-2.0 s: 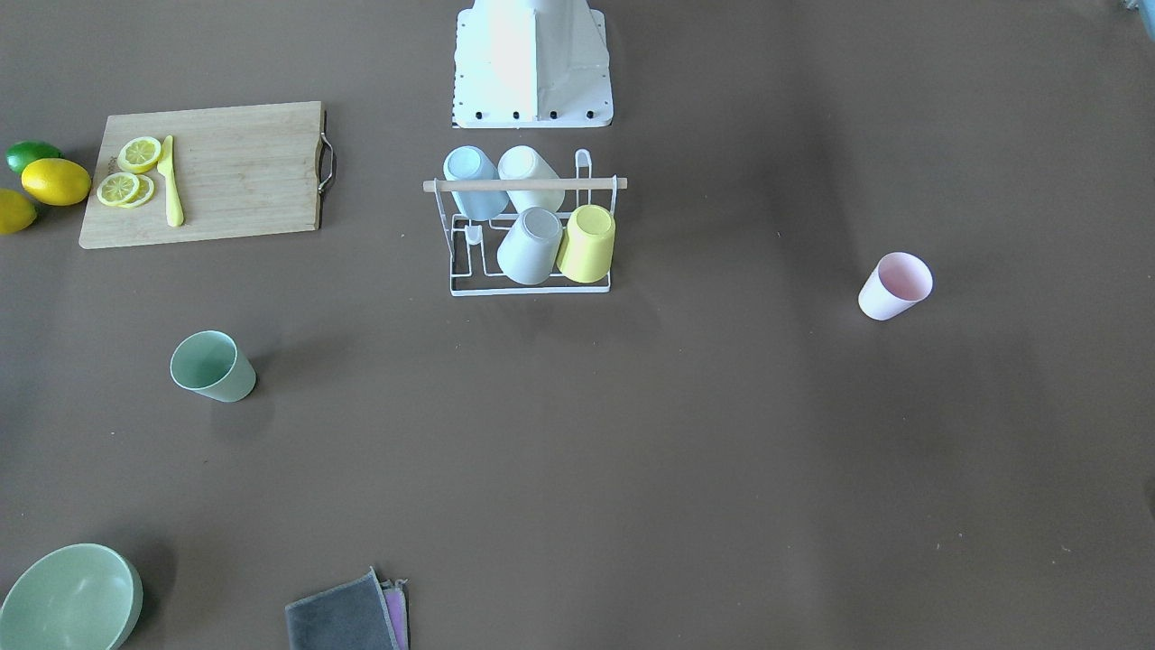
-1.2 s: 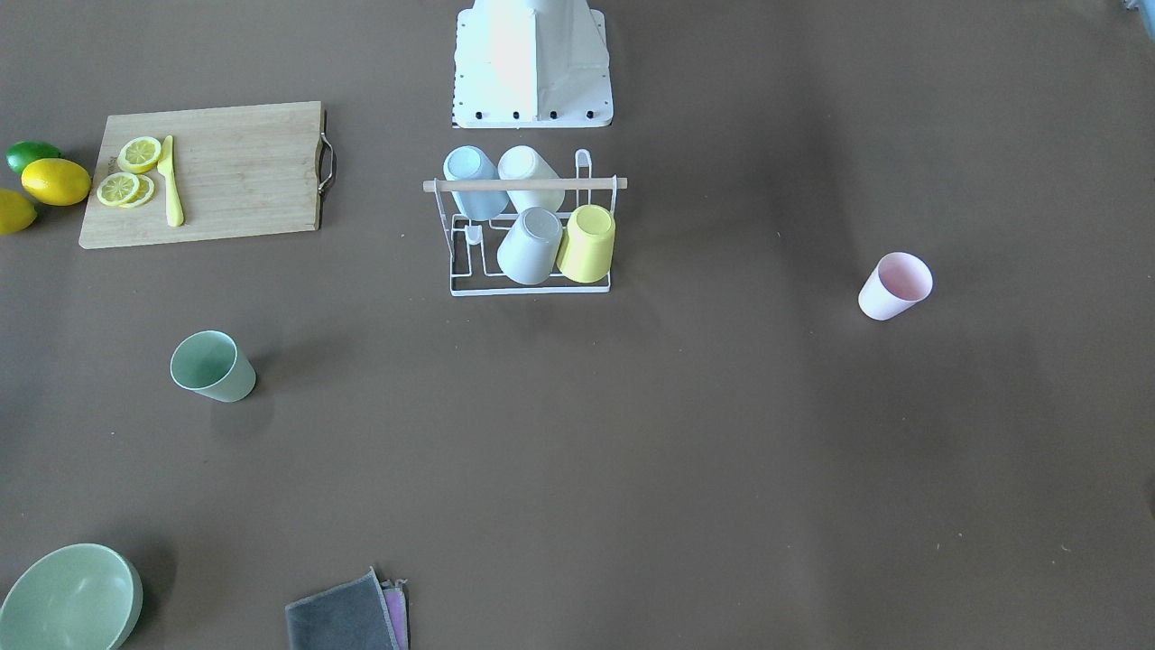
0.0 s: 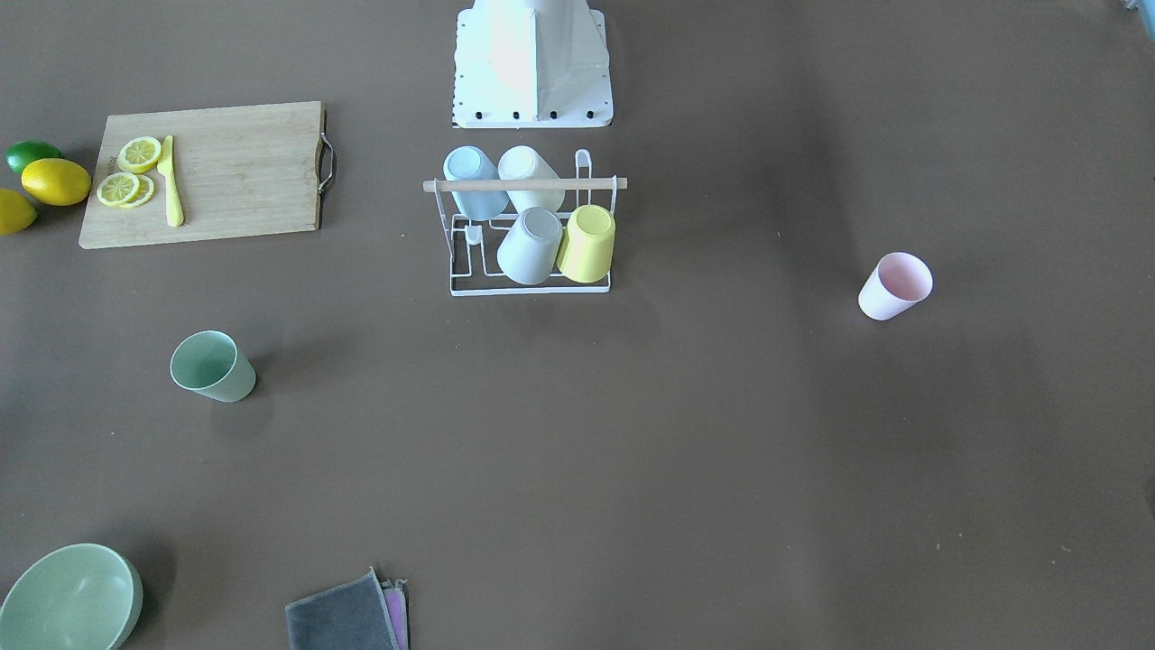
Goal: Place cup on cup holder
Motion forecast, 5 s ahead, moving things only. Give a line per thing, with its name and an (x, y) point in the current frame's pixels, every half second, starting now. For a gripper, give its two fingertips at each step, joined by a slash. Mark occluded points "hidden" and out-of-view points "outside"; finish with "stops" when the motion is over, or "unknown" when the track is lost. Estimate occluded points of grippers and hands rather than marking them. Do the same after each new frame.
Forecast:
robot's left gripper: outside outside outside outside outside outside outside/(1153, 191) outside/(1141, 198) outside/(1106, 242) (1104, 289)/(1031, 278) (1039, 320)/(966, 307)
robot's right gripper: outside (13, 278)/outside (126, 297)/(44, 326) (204, 306)/(128, 341) (242, 343)/(170, 387) (262, 373)/(203, 429) (264, 353)/(218, 412) (247, 353)/(217, 417) (254, 351)/(228, 415) (255, 347)/(231, 410) (242, 348)/(223, 411)

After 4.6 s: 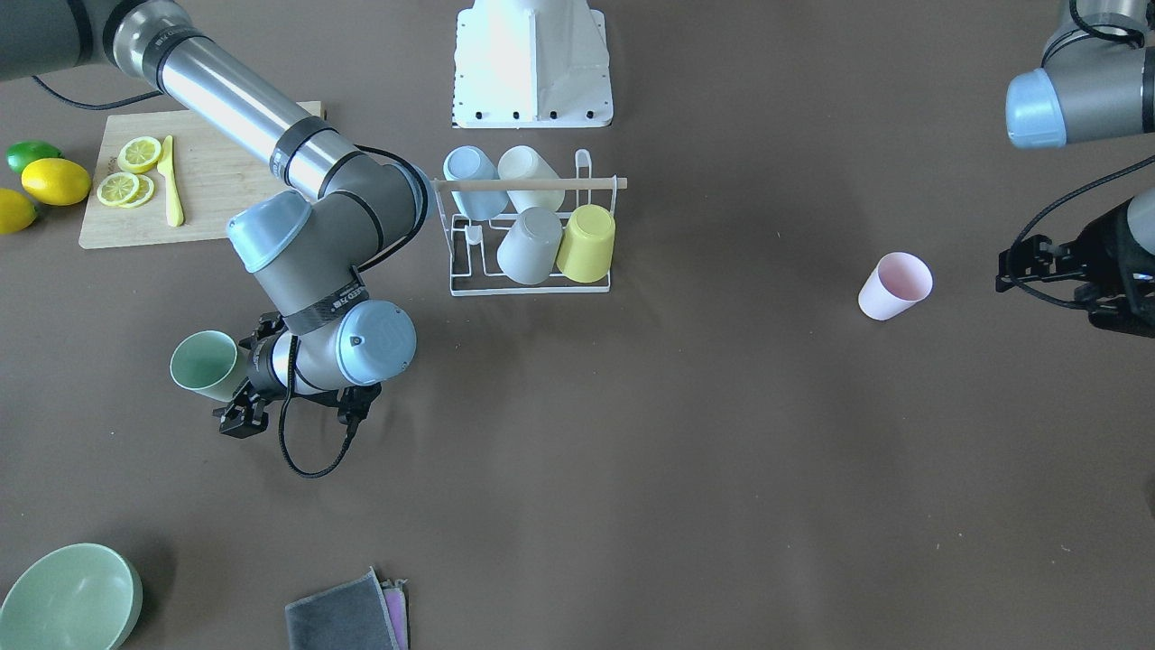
green cup: (213, 367) (212, 367) (211, 367) (211, 367) (210, 367) (210, 367) (200, 365) (175, 366) (137, 374) (97, 370) (56, 356)
robot's left gripper: (1077, 299)/(1004, 286) (1029, 326)/(957, 313) (985, 340)/(915, 327) (938, 331)/(872, 316) (923, 325)/(861, 309) (918, 325)/(858, 307) (917, 319)/(857, 303) (921, 313)/(861, 297) (920, 307)/(860, 292) (921, 302)/(863, 287) (927, 293)/(883, 281)
robot's right gripper: (249, 347)/(227, 410) (242, 347)/(224, 411) (242, 346)/(228, 408) (240, 345)/(228, 408) (233, 345)/(222, 408) (225, 345)/(214, 407) (212, 343)/(201, 405) (200, 343)/(189, 402) (163, 354)/(154, 401) (100, 365)/(94, 418) (54, 341)/(41, 396)

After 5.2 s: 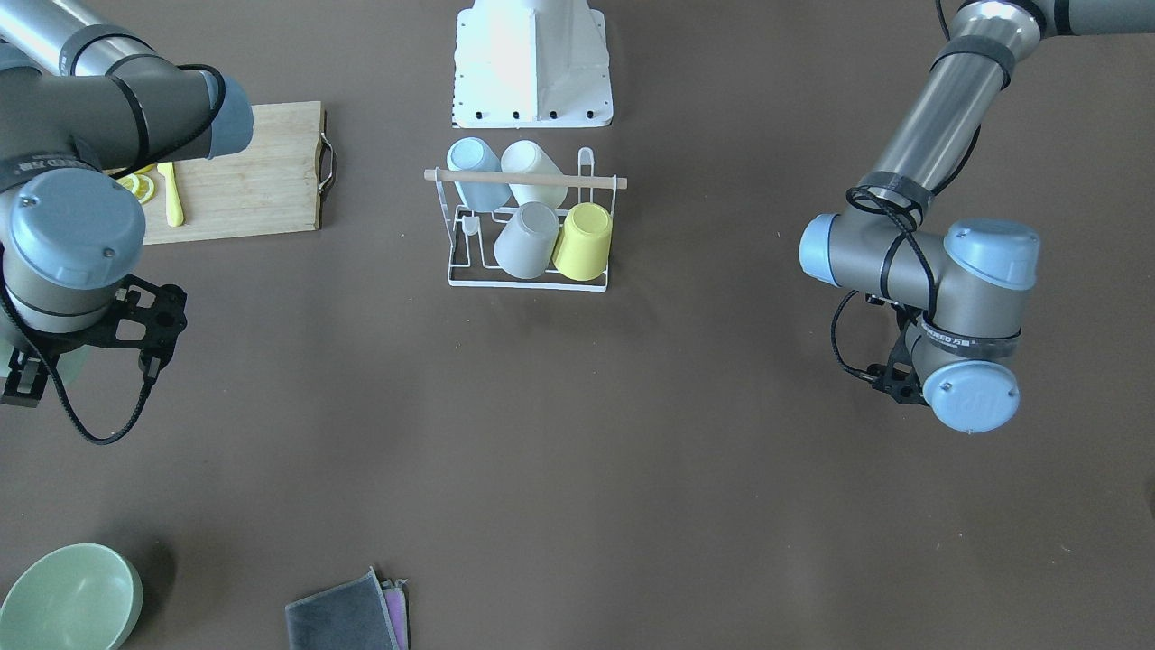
green cup: (40, 350) (69, 318) (101, 287) (137, 258) (173, 228) (234, 204) (328, 194) (394, 196) (460, 198) (477, 203) (481, 209)
pink cup: hidden hidden (896, 239) (804, 215) (711, 191) (637, 149) (602, 95) (587, 98) (572, 102) (568, 109) (567, 117)
robot's left gripper: (933, 286)/(888, 273) (950, 277)/(902, 256) (941, 276)/(892, 246) (873, 286)/(822, 249) (727, 265)/(686, 218) (626, 188)/(592, 137) (604, 117)/(573, 66) (585, 109)/(555, 63) (572, 133)/(540, 92) (571, 135)/(539, 95) (570, 145)/(538, 107)
robot's right gripper: (47, 330)/(30, 386) (65, 292)/(40, 348) (129, 272)/(107, 330) (187, 263)/(159, 320) (230, 225)/(195, 285) (291, 196)/(252, 256) (386, 185)/(350, 242) (471, 168)/(440, 221) (508, 191)/(476, 238) (519, 208)/(489, 252) (517, 207)/(489, 250)

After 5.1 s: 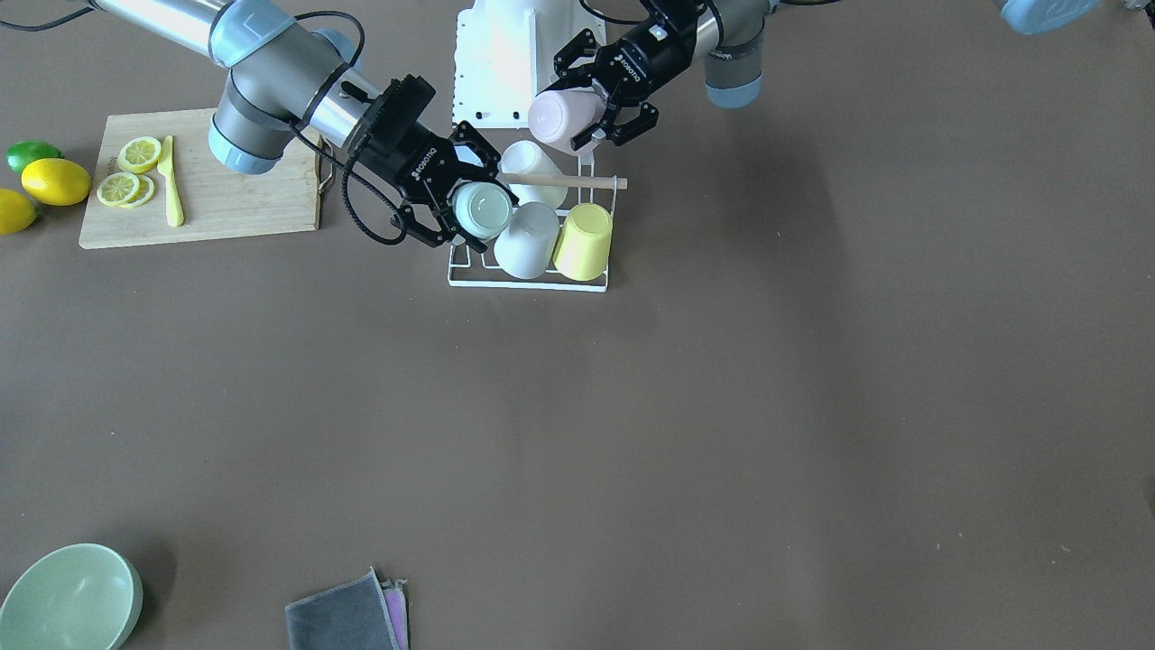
green cup: (482, 209) (479, 205) (477, 200) (479, 198) (476, 215) (469, 240) stops
pink cup: (567, 117) (569, 125) (573, 132) (578, 138) (585, 154) (590, 173) stops
robot's left gripper: (569, 147)/(538, 109) (572, 158)/(541, 121) (575, 163)/(544, 126) (582, 169)/(551, 133) (591, 154)/(547, 103) (591, 151)/(544, 100) (614, 223)/(566, 168) (730, 304)/(670, 250) (822, 314)/(753, 272) (928, 301)/(850, 277) (1028, 292)/(950, 279)
robot's right gripper: (517, 207)/(488, 250) (508, 203)/(480, 246) (511, 196)/(484, 240) (514, 193)/(488, 236) (515, 181)/(479, 240) (515, 182)/(479, 240) (515, 180)/(479, 238) (500, 170)/(458, 229) (399, 176)/(344, 236) (257, 207)/(185, 257) (51, 230)/outside

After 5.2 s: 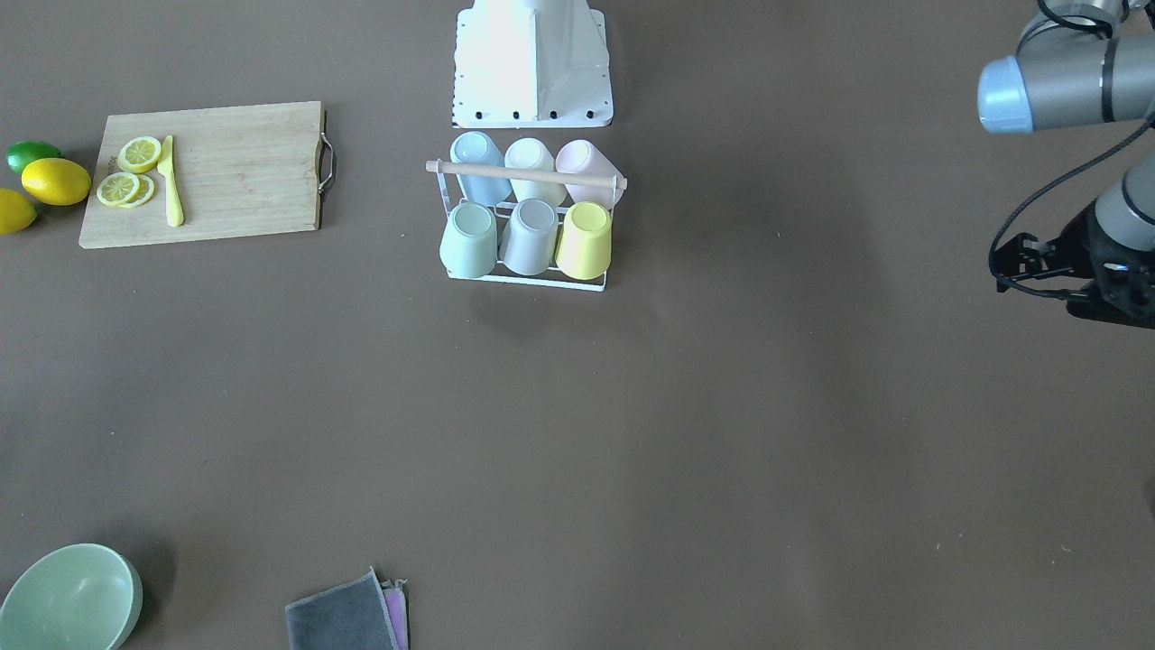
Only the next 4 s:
robot's left gripper: (1077, 298)/(1000, 286) outside/(1108, 261) outside outside outside stops

